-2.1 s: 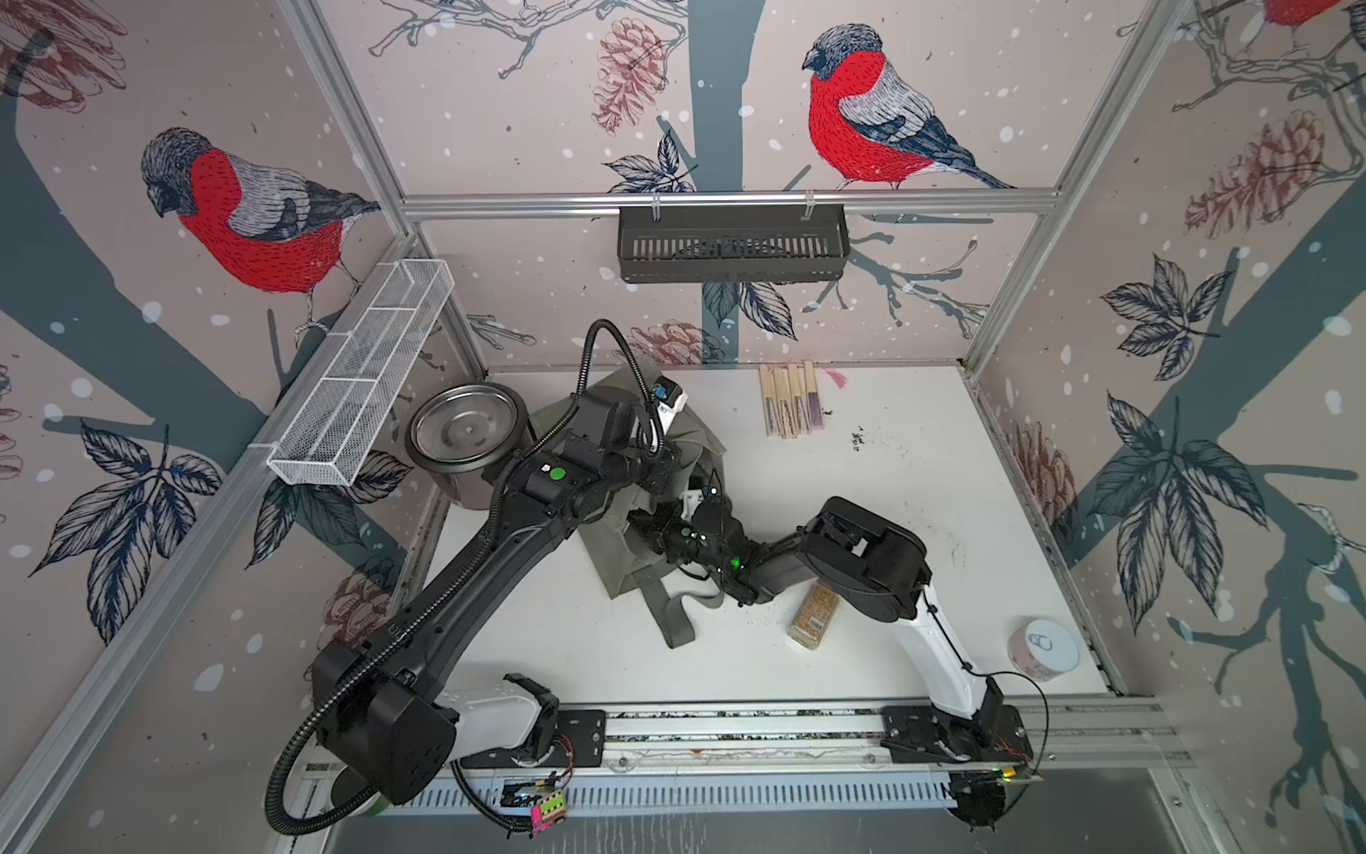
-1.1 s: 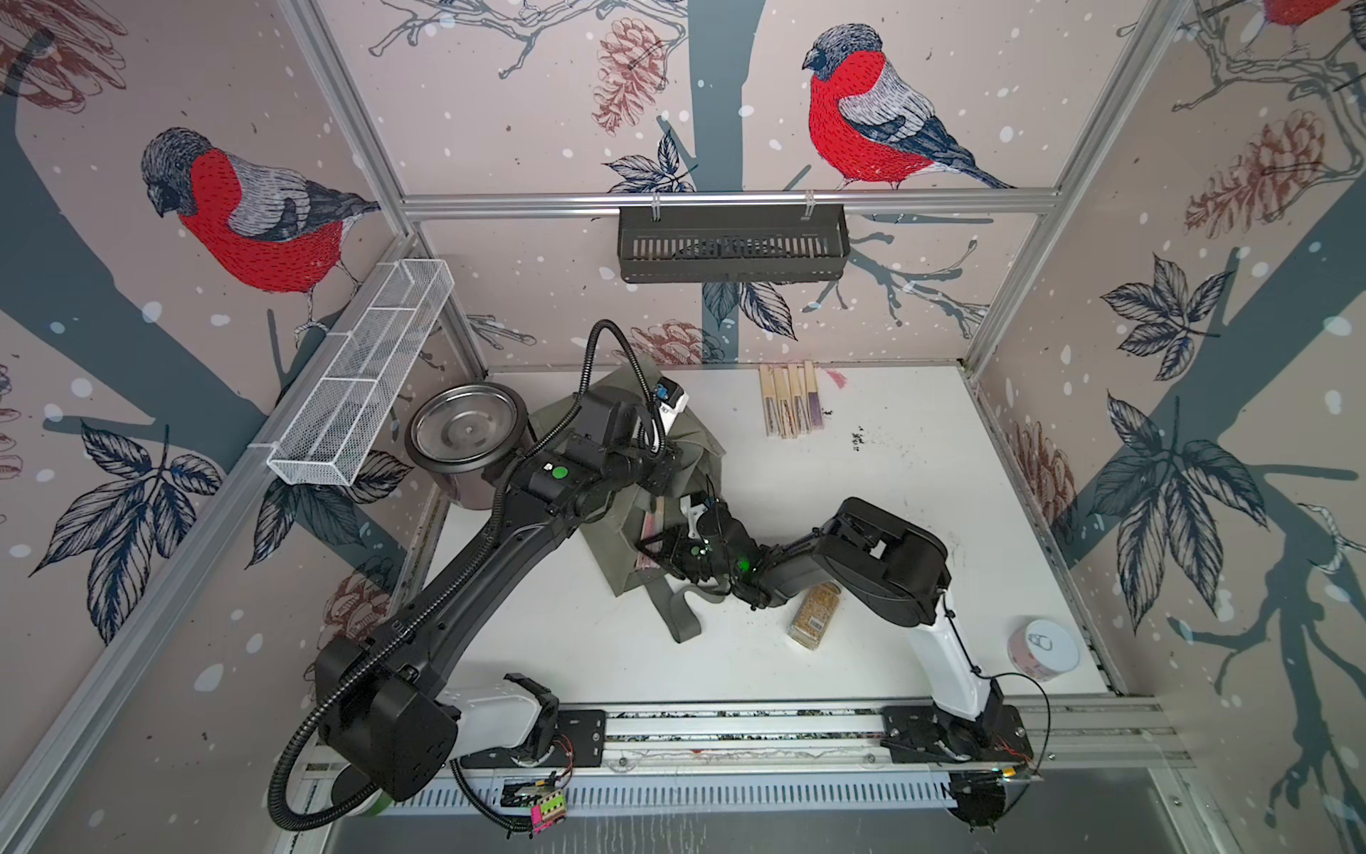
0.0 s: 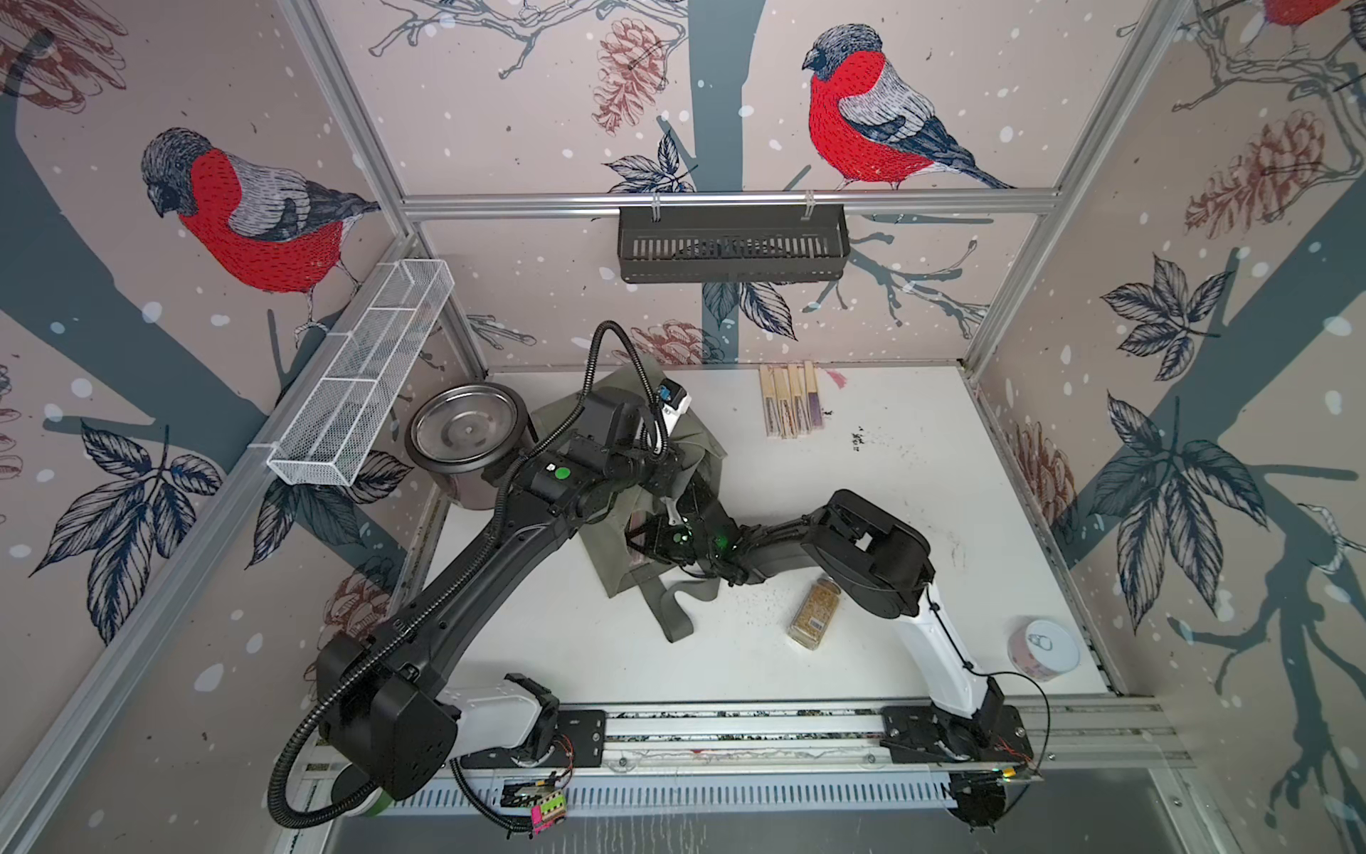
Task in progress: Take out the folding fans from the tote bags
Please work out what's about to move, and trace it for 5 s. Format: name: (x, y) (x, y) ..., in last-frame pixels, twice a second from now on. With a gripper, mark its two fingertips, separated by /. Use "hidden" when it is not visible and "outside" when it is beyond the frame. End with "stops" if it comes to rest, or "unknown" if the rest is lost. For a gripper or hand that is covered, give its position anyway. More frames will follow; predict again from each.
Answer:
pink bamboo folding fan: (653, 527) (668, 533) (669, 533) (659, 528) (654, 527) (653, 540) (684, 570) (729, 601) (773, 555) (817, 476) (847, 426)
robot's right gripper: (626, 544)/(632, 546) (652, 559)/(656, 561) (652, 563)/(658, 564) (627, 551)/(639, 554) (630, 552)/(634, 553) (642, 557)/(646, 558) (688, 609)/(691, 609) (738, 649)/(741, 647) (775, 620)/(778, 618) (817, 507)/(820, 508) (838, 459)/(842, 460)

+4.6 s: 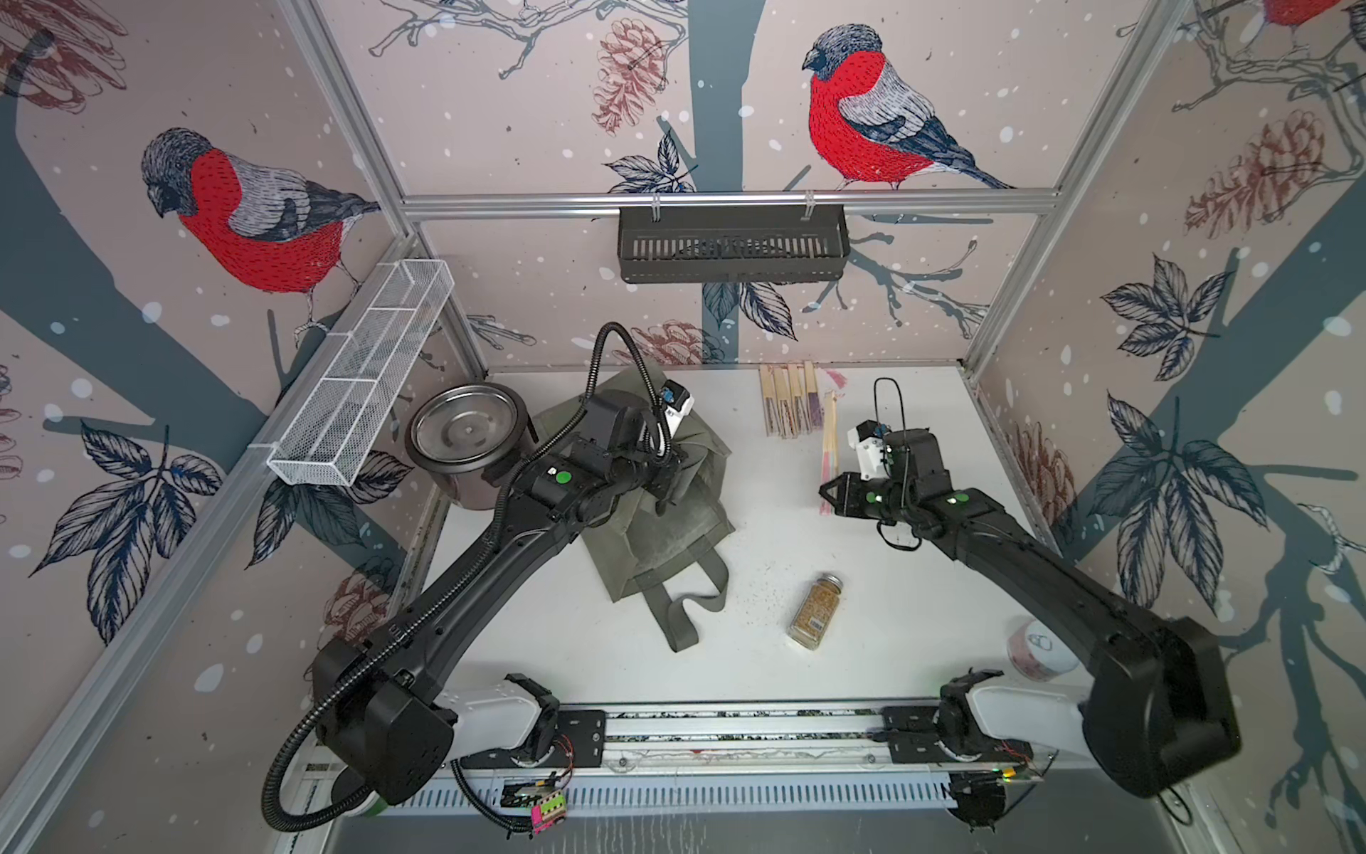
pink bamboo folding fan: (828, 453) (854, 416) (853, 404) (845, 390) (843, 390) (832, 396) stops
robot's right gripper: (821, 490)/(825, 491) (843, 450)/(847, 451) (842, 434)/(846, 435) (838, 414)/(842, 415) (837, 412)/(841, 413) (833, 414)/(838, 416) (832, 413)/(843, 417) (841, 409)/(855, 415) (809, 448)/(823, 452) (761, 512)/(773, 511) (719, 563)/(730, 560)

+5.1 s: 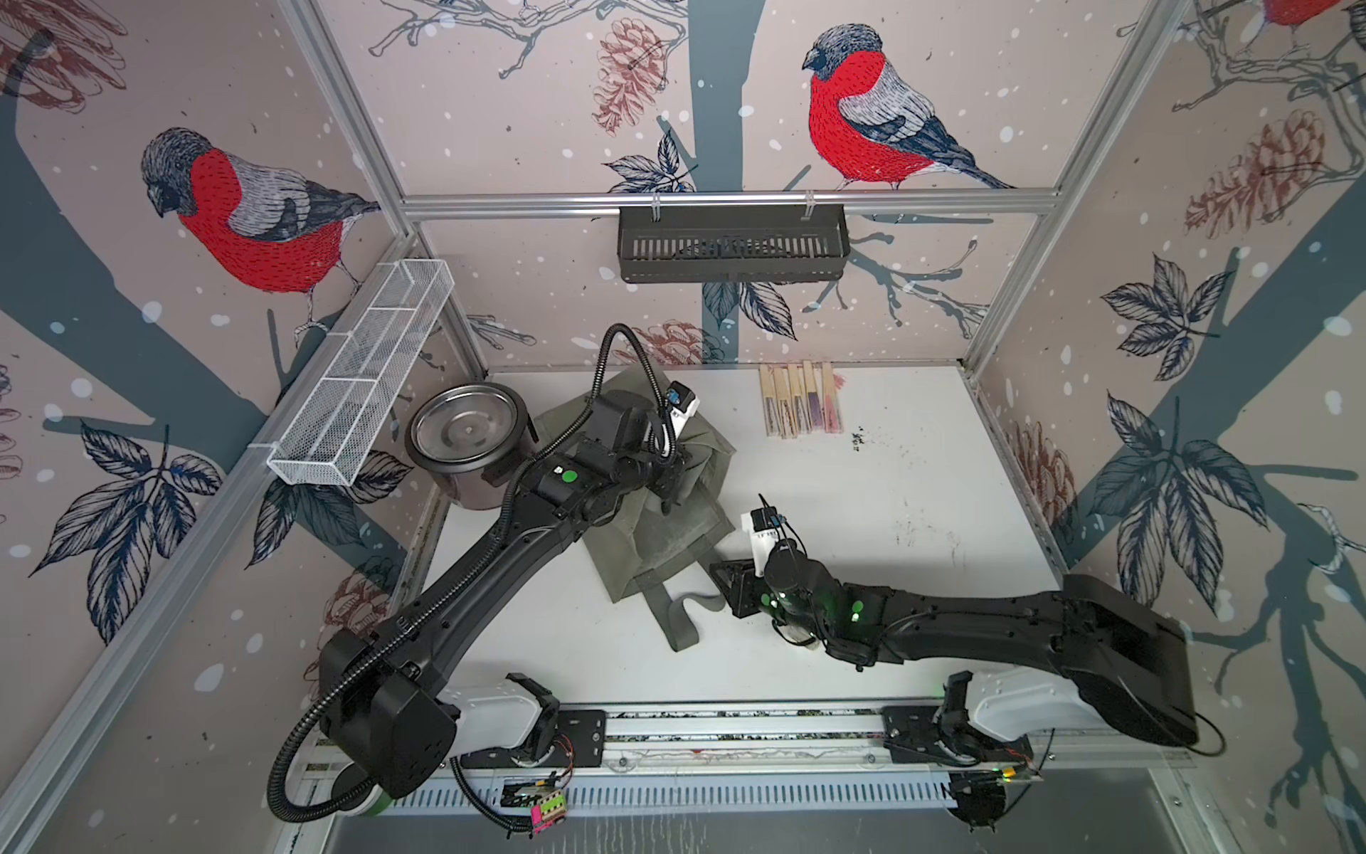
robot's right gripper: (710, 569)/(720, 566) (673, 573)/(684, 573) (643, 553)/(651, 556) (630, 530)/(638, 535) (627, 510)/(633, 517) (623, 489)/(629, 500) (601, 468)/(608, 481) (613, 481)/(616, 486) (638, 506)/(640, 511) (650, 523)/(659, 533) (657, 532)/(668, 543)

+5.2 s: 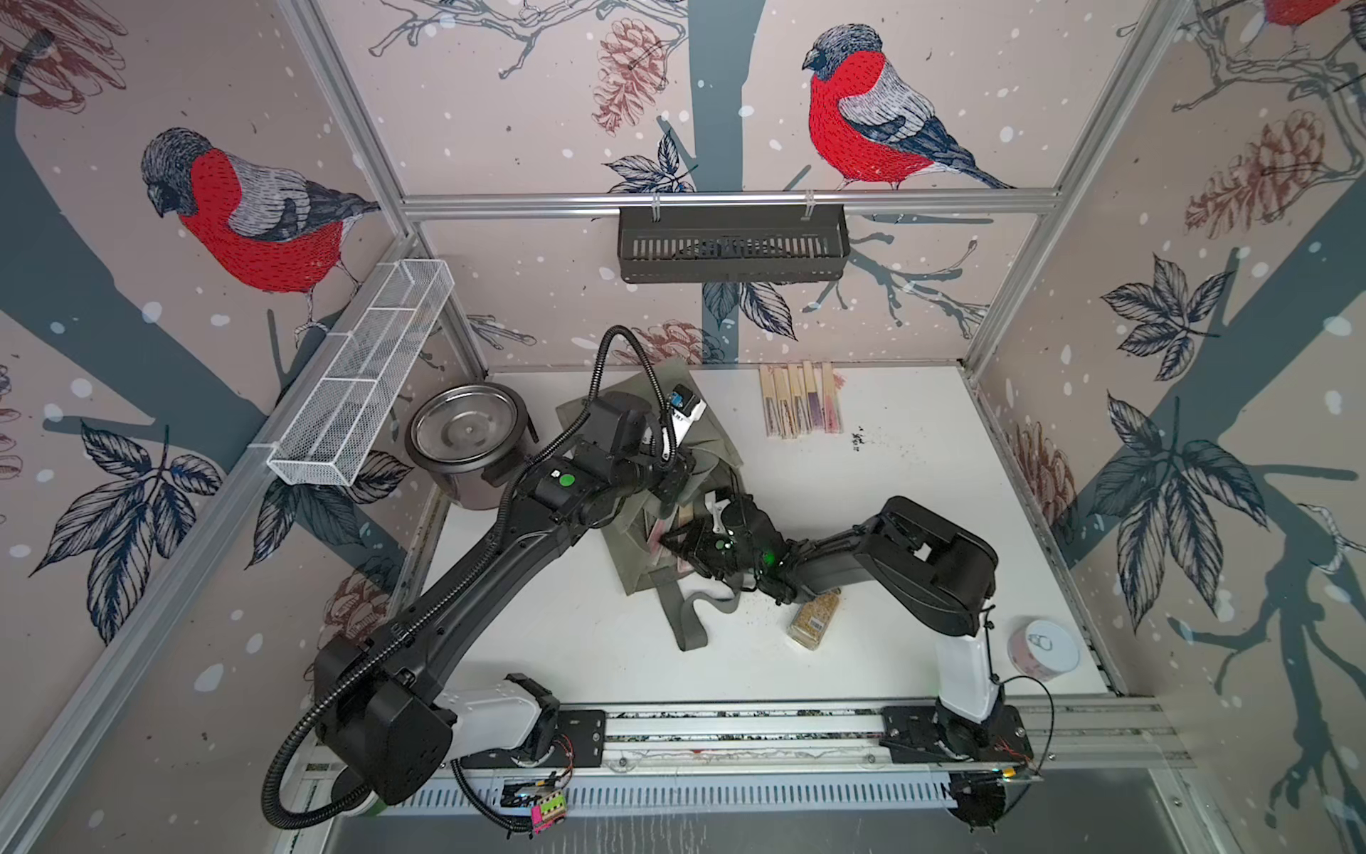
pink bamboo folding fan: (683, 523) (684, 522) (688, 519) (698, 515) (703, 513) (705, 514) (707, 515) (709, 516) (712, 514) (718, 512) (725, 514)
robot's right gripper: (661, 539)/(672, 550) (674, 549)/(680, 553) (679, 546)/(683, 548) (679, 533)/(684, 534) (708, 541)/(713, 541) (690, 543)/(694, 542) (712, 547)/(717, 546) (726, 545)/(730, 543) (731, 532)/(735, 529) (748, 527)/(752, 524) (741, 538)/(746, 535)

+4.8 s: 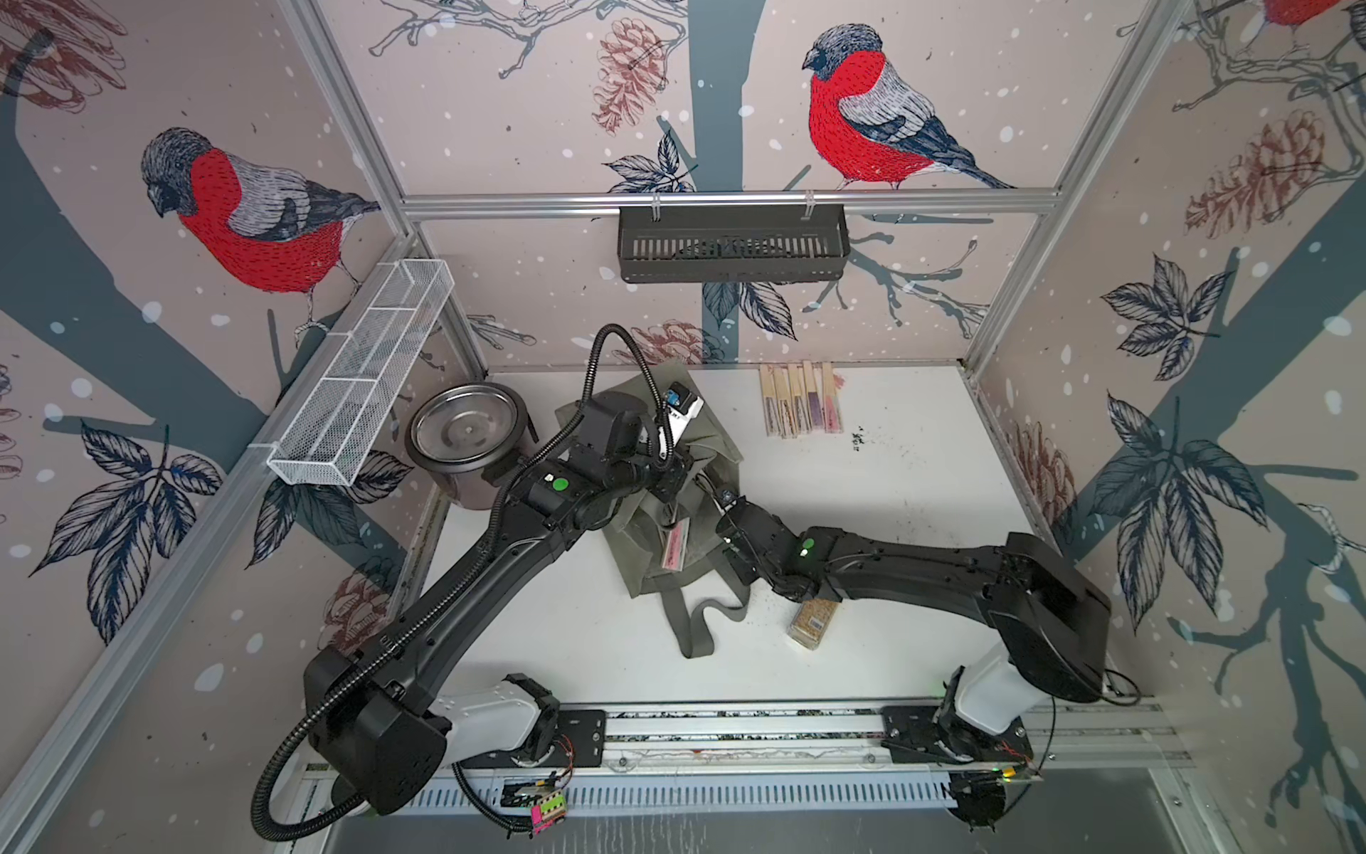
pink bamboo folding fan: (724, 512) (728, 517) (740, 531) (759, 550) (807, 513) (849, 453) (864, 414) (864, 388) (841, 391) stops
robot's right gripper: (743, 535)/(747, 532) (740, 541)/(744, 538) (751, 564)/(755, 561) (781, 601)/(785, 599) (823, 566)/(827, 564) (851, 499)/(855, 499) (856, 451)/(860, 452) (860, 412)/(864, 413) (843, 415)/(846, 416) (841, 418)/(846, 419) (842, 416)/(856, 421)

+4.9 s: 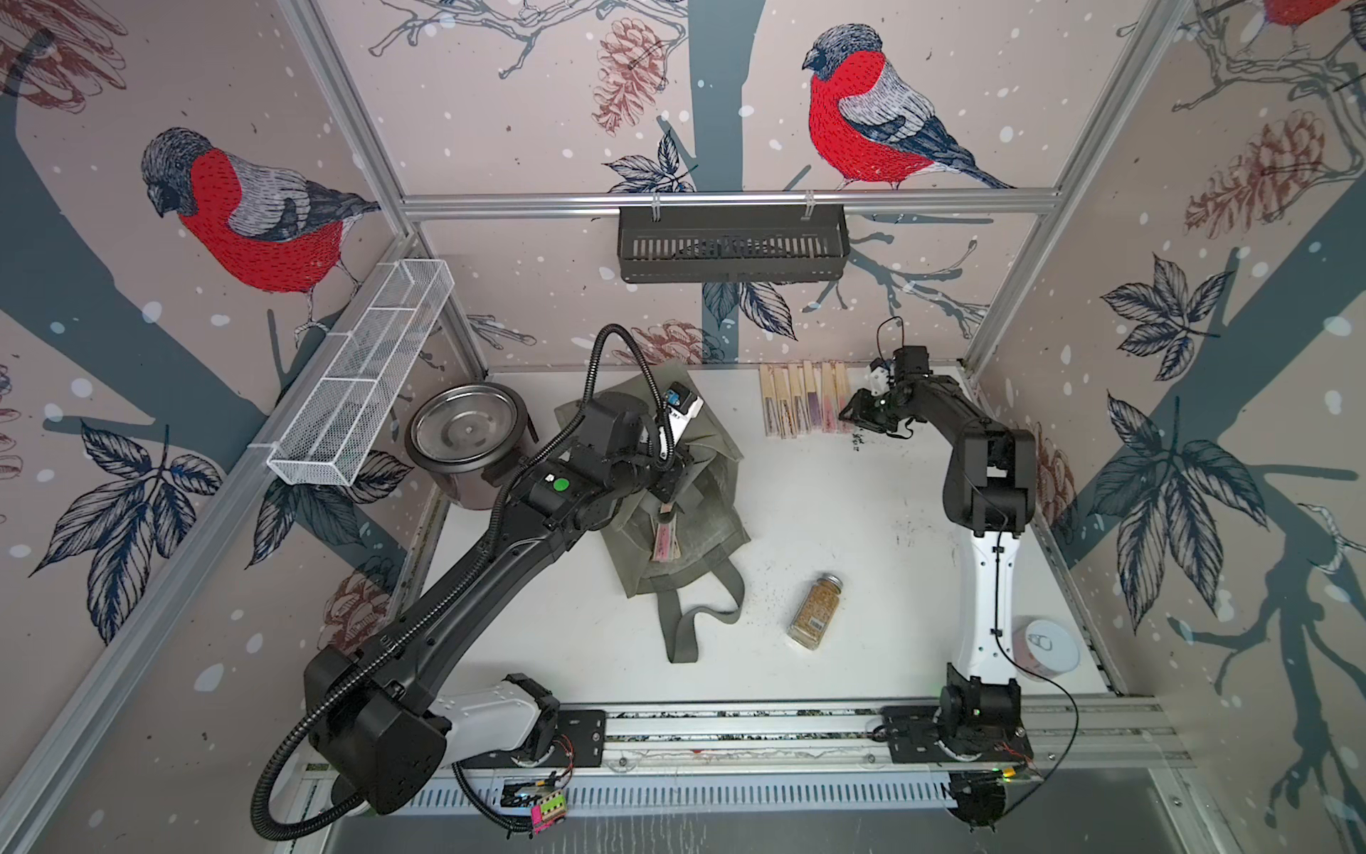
robot's right gripper: (840, 416)/(852, 421) (855, 422)/(871, 428) (823, 485)/(839, 488) (778, 556)/(790, 555) (722, 592)/(733, 590) (682, 581)/(696, 579) (656, 563)/(673, 562) (659, 543)/(676, 546) (649, 527)/(668, 531) (656, 521)/(675, 525) (659, 516)/(673, 518)

